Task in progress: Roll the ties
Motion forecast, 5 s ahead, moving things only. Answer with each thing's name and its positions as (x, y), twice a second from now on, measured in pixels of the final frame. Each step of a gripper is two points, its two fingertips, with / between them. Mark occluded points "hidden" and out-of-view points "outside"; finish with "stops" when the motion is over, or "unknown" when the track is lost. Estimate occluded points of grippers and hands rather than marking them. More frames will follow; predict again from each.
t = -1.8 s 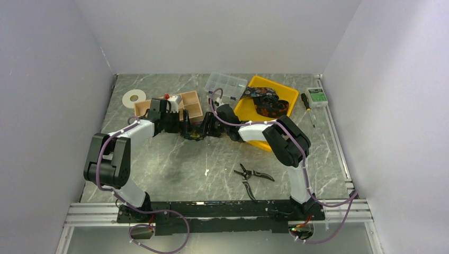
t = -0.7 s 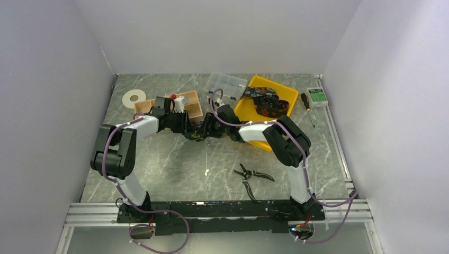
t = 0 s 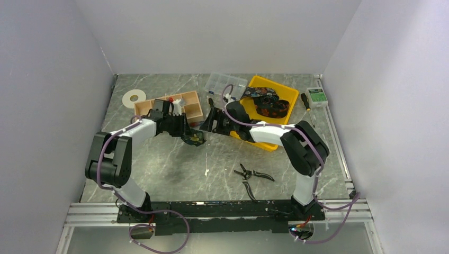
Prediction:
rolled dark green patterned tie: (194, 138) (189, 128) (181, 109) (179, 105) (183, 106) (187, 111) (190, 114) (198, 115) (201, 119) (200, 127) (198, 130)
wooden compartment box: (168, 109) (168, 109) (169, 112) (171, 114) (174, 120) (174, 132) (171, 138) stops
blue and red screwdriver: hidden hidden (196, 124) (197, 126) (198, 134) (200, 144) stops
robot's left gripper: (189, 135)/(193, 135) (183, 126)/(188, 125) (173, 107)/(178, 106) (170, 105)/(175, 104) (176, 105)/(181, 104) (180, 111)/(185, 111) (183, 113)/(187, 112) (192, 114)/(195, 113) (197, 119)/(199, 117) (195, 127)/(198, 125) (191, 132)/(194, 129)
robot's right gripper: (200, 128)/(212, 131) (203, 122)/(216, 124) (196, 110)/(209, 110) (199, 114)/(205, 113) (206, 124)/(210, 124) (206, 131)/(209, 131) (200, 135)/(214, 134) (229, 133)/(245, 132) (241, 145)/(256, 145) stops

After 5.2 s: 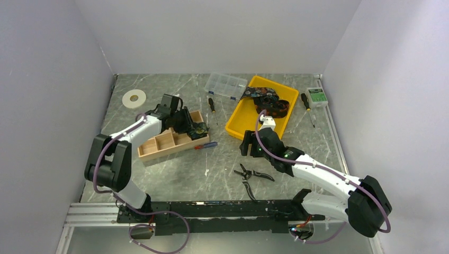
robot's left gripper: (192, 131)/(197, 129) (192, 132)/(197, 130) (192, 134)/(198, 134) (190, 135)/(200, 134) (184, 135)/(200, 134) (188, 131)/(200, 130) (192, 135)/(201, 134) (191, 136)/(203, 134) (190, 130)/(205, 129) (190, 132)/(204, 131) (178, 131)/(194, 130)

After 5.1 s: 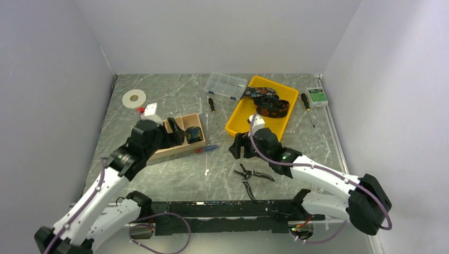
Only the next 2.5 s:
rolled dark green patterned tie: (194, 135) (194, 135) (190, 125) (189, 113) (189, 107) (189, 107)
wooden compartment box: (168, 137) (168, 136) (166, 126) (166, 115) (166, 110) (166, 110)
robot's left gripper: (168, 135)/(185, 132) (163, 160)/(177, 151) (164, 156)/(173, 148) (166, 133)/(174, 125) (144, 120)/(161, 110) (145, 135)/(163, 128)
robot's right gripper: (229, 149)/(243, 145) (219, 149)/(234, 146) (228, 147)/(242, 144) (236, 149)/(251, 146) (250, 131)/(269, 134) (244, 128)/(265, 130)

